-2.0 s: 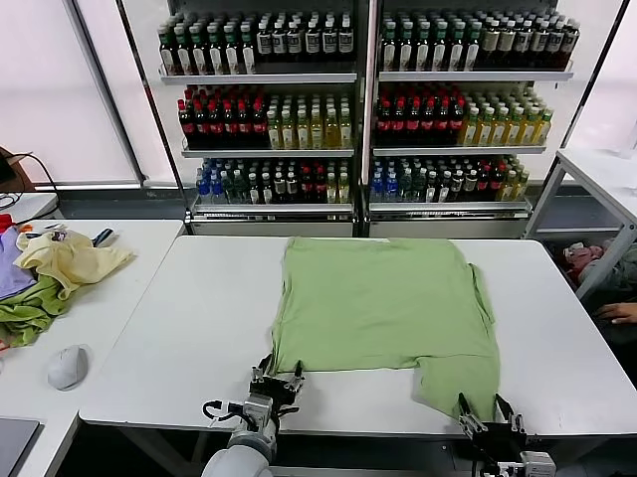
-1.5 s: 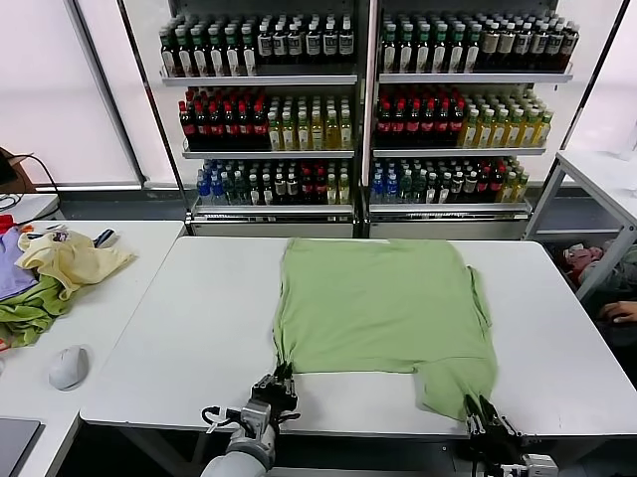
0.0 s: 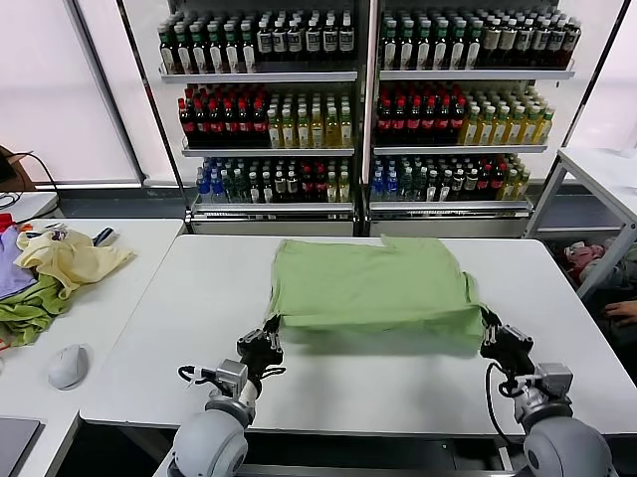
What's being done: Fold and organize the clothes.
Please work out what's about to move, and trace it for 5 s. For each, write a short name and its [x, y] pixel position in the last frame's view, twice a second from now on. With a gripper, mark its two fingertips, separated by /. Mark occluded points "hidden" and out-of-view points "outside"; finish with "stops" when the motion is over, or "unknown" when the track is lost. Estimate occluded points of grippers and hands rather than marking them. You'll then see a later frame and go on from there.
light green shirt: [374, 289] [374, 287] [372, 288] [371, 288] [370, 289] [369, 289] [371, 296] [378, 316] [388, 329] stops
robot's left gripper: [279, 316]/[281, 317] [282, 303]/[284, 304] [272, 299]/[286, 304] [258, 307]/[291, 316] [275, 312]/[295, 318] [280, 322]/[283, 322] [272, 330]/[274, 331] [269, 359]/[271, 360] [274, 373]/[277, 374] [286, 350]/[288, 351] [280, 340]/[297, 347]
robot's right gripper: [479, 300]/[476, 300] [463, 291]/[460, 292] [471, 293]/[450, 296] [505, 305]/[466, 306] [487, 328]/[460, 327] [468, 332]/[462, 332] [475, 344]/[470, 345] [490, 370]/[485, 371] [504, 374]/[499, 375] stops

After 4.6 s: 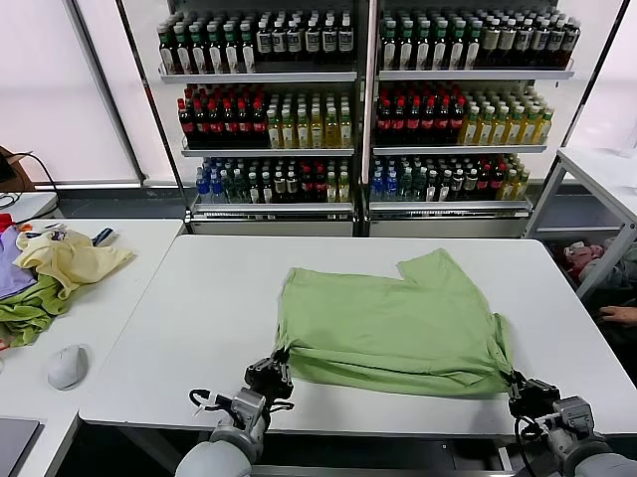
light green shirt: [393, 329] [393, 329] [390, 327] [388, 324] [378, 324] [355, 331] [348, 339] [349, 348] stops
robot's left gripper: [288, 347]/[291, 348] [275, 340]/[297, 349] [255, 350]/[292, 364] [267, 363]/[284, 370] [264, 377]/[267, 378] [237, 387]/[240, 388] [220, 380]/[235, 385] [202, 357]/[241, 368] [208, 317]/[246, 324] [224, 295]/[259, 299] [229, 293]/[262, 297]
robot's right gripper: [505, 371]/[501, 373] [504, 370]/[499, 371] [505, 366]/[501, 368] [503, 361]/[498, 363] [481, 352]/[477, 353] [470, 357]/[465, 358] [485, 357]/[461, 365] [487, 319]/[446, 331] [448, 275]/[412, 282] [426, 248]/[393, 253] [418, 262]/[388, 266]

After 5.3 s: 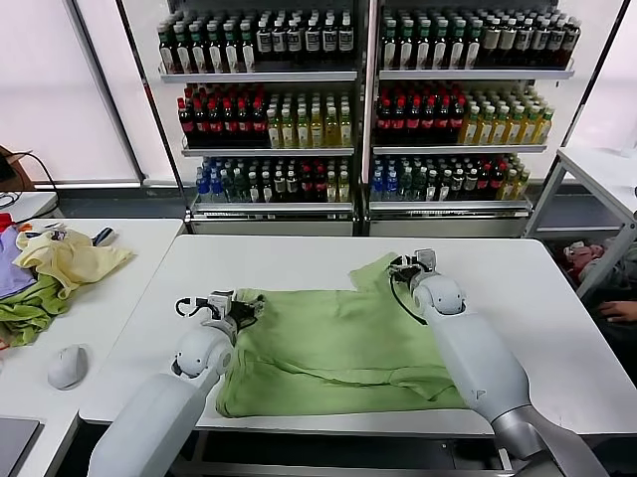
light green shirt: [348, 348] [348, 348] [349, 351] [350, 357] [352, 363] [356, 369] [356, 370] [355, 370] [340, 367] [296, 362] [259, 354]
robot's left gripper: [235, 297]/[262, 300] [251, 303]/[259, 304] [248, 300]/[250, 300] [250, 301]/[252, 301] [253, 326]/[255, 326] [251, 345]/[260, 347] [218, 345]/[252, 350] [218, 366]/[258, 367] [217, 367]/[239, 367] [194, 360]/[197, 360] [119, 317]/[123, 317]
robot's right gripper: [412, 273]/[393, 275] [404, 281]/[402, 281] [408, 272]/[406, 272] [424, 277]/[422, 277] [445, 304]/[442, 304] [447, 324]/[441, 325] [462, 327]/[433, 331] [468, 326]/[428, 332] [468, 322]/[428, 328] [471, 314]/[430, 320] [468, 306]/[428, 313]

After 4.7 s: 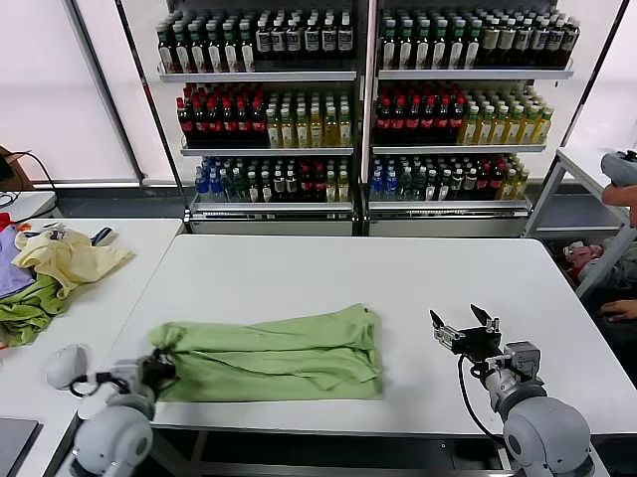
light green shirt: [273, 359] [249, 351] [256, 348] [271, 348] [272, 350] [272, 351] [271, 351] [268, 351] [251, 344] [191, 316] [215, 313]
robot's left gripper: [162, 345]/[166, 345] [133, 304]/[137, 304] [217, 294]/[220, 294] [284, 307]/[287, 306] [296, 320]/[319, 318] [221, 331]/[258, 328] [210, 341]/[245, 340] [225, 349]/[236, 348] [217, 337]/[220, 336] [153, 285]/[156, 284] [228, 281]/[231, 281]
robot's right gripper: [470, 310]/[429, 316] [467, 305]/[427, 312] [463, 303]/[424, 309] [461, 305]/[422, 310] [456, 304]/[417, 311] [452, 304]/[413, 311] [452, 306]/[414, 312] [452, 305]/[413, 311] stops

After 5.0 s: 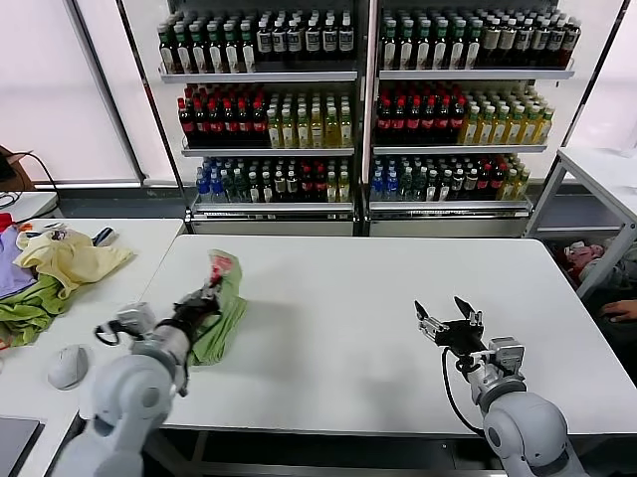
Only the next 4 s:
light green shirt: [210, 313] [282, 313] [316, 321] [327, 326] [330, 324] [336, 321] [350, 316] [363, 310] [364, 310]
robot's left gripper: [220, 280]/[223, 280] [321, 293]/[323, 293] [349, 289]/[365, 289] [292, 279]/[328, 278] [246, 295]/[284, 294] [237, 307]/[277, 305] [235, 313]/[275, 312] [233, 315]/[274, 316] [230, 315]/[272, 317]
robot's right gripper: [454, 303]/[415, 307] [462, 298]/[422, 302] [461, 293]/[421, 297] [420, 299]/[383, 303] [395, 311]/[365, 311] [384, 309]/[375, 309] [398, 283]/[395, 284] [441, 284]/[417, 289] [475, 313]/[433, 317]

